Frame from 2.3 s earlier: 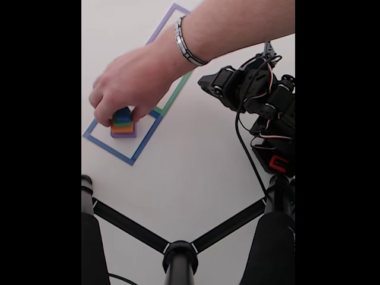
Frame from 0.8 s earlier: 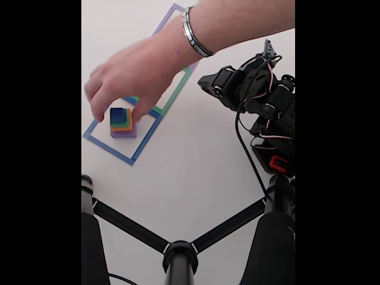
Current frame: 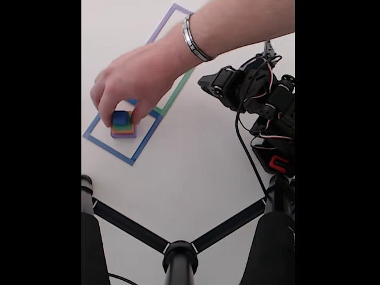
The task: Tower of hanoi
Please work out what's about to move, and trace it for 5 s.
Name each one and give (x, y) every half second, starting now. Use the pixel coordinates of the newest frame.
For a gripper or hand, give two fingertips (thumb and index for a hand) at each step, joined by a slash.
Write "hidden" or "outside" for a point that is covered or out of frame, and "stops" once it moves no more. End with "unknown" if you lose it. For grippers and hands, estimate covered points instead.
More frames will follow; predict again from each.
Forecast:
small blue cube: (121, 118) (120, 116) (120, 116) (149, 31) (181, 17) (188, 15) stops
green block: (122, 121) (121, 119) (121, 119) (150, 38) (180, 24) (187, 22) stops
orange block: (123, 122) (122, 122) (122, 122) (150, 44) (179, 31) (186, 29) stops
large purple block: (123, 125) (123, 125) (123, 125) (150, 49) (178, 37) (185, 35) stops
human hand: (134, 123)/(109, 125) (141, 122)/(103, 121) (137, 123)/(109, 125) (164, 49)/(137, 41) (192, 38)/(167, 27) (198, 37)/(173, 25) outside outside outside outside outside

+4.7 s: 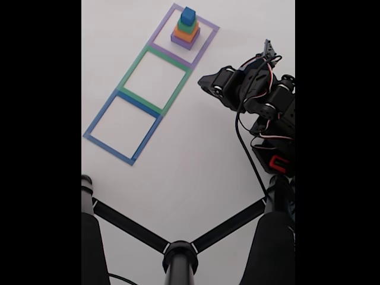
black robot gripper: (198, 83)/(200, 80) (198, 83)/(200, 80) (198, 83)/(200, 80) (198, 83)/(200, 80) (198, 83)/(200, 80) (198, 83)/(200, 80) (197, 85)/(199, 82) (196, 77)/(198, 73) (191, 45)/(192, 40) (205, 38)/(207, 33) (214, 31)/(218, 26)

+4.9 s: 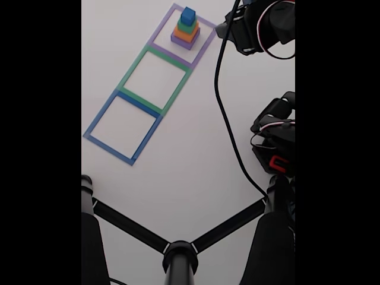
black robot gripper: (216, 32)/(218, 27) (207, 29)/(218, 20) (198, 26)/(218, 13) (189, 23)/(217, 5) (183, 23)/(211, 6) (174, 25)/(202, 8) (169, 27)/(195, 9) (170, 26)/(194, 10) (176, 22)/(193, 10) (178, 19)/(191, 10) (183, 25)/(196, 14)

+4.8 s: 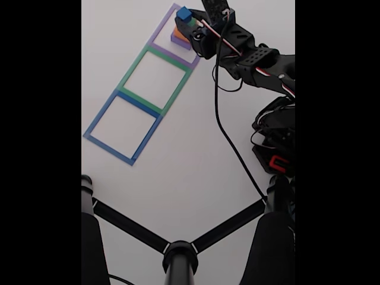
small blue cube: (184, 15) (203, 28) (221, 41) (207, 50) (185, 59) (166, 67) (159, 71) (159, 75) stops
black robot gripper: (176, 18)/(189, 10) (194, 34)/(207, 21) (212, 50)/(226, 32) (199, 59)/(212, 42) (178, 66)/(190, 52) (160, 72)/(170, 60) (153, 76)/(162, 64) (153, 81)/(162, 69) (147, 85)/(159, 67) (147, 68)/(157, 53) (177, 50)/(187, 27)

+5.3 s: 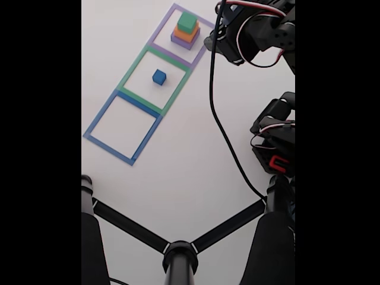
black robot gripper: (205, 43)/(217, 9) (221, 35)/(245, 4) (201, 37)/(229, 18) (192, 38)/(228, 18) (175, 37)/(208, 12) (169, 33)/(201, 9) (164, 33)/(195, 9) (166, 31)/(193, 11) (169, 29)/(191, 12) (171, 26)/(189, 14) (172, 24)/(188, 13)

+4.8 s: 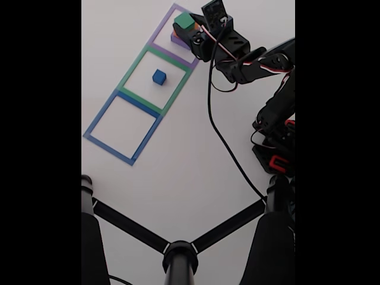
green block: (185, 23) (182, 20) (191, 18) (212, 44) (233, 69) (202, 98) (166, 110) (150, 118) (142, 121) (130, 122) (127, 124)
black robot gripper: (173, 25)/(189, 14) (171, 23)/(186, 11) (178, 23)/(197, 9) (199, 53)/(214, 32) (220, 83)/(232, 56) (192, 110)/(198, 84) (159, 121)/(163, 100) (143, 128)/(147, 108) (135, 130)/(139, 111) (123, 131)/(127, 112) (119, 133)/(123, 113)

